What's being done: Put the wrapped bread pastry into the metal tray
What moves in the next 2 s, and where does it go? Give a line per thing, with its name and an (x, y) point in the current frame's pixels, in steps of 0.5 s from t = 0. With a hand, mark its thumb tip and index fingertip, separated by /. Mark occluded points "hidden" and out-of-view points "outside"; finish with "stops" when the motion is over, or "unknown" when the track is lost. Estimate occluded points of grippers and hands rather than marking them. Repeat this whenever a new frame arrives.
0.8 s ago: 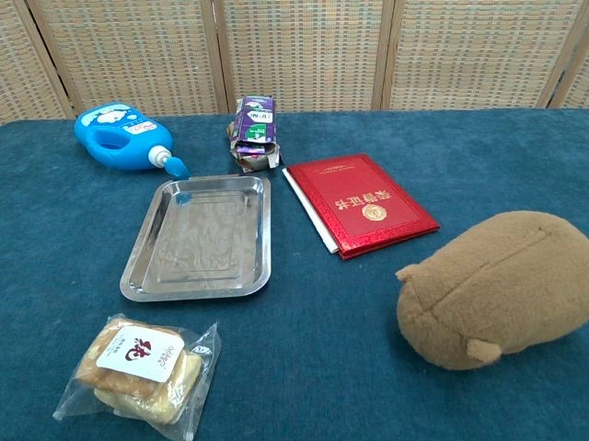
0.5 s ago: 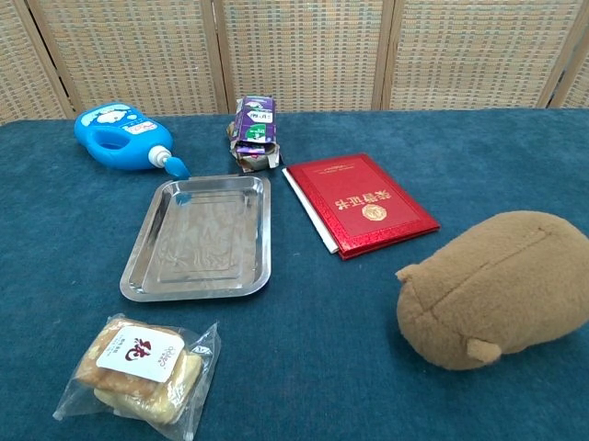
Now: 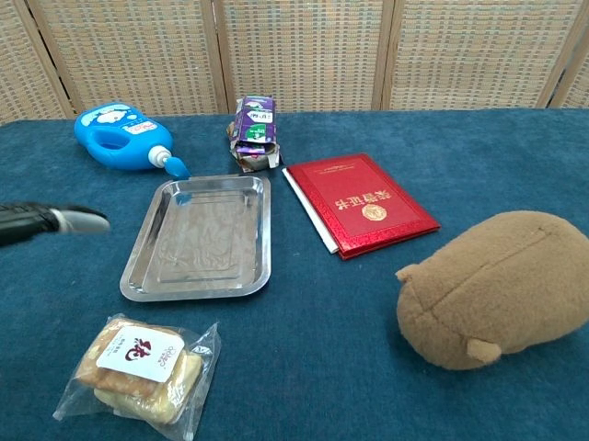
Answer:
wrapped bread pastry: (141, 375) (134, 376) (134, 317) (171, 208) (221, 234)
five-fingered robot hand: (0, 299)/(109, 225) (64, 359)/(136, 293) (114, 334)/(154, 279) (152, 216)/(177, 168) (198, 235)/(226, 185)

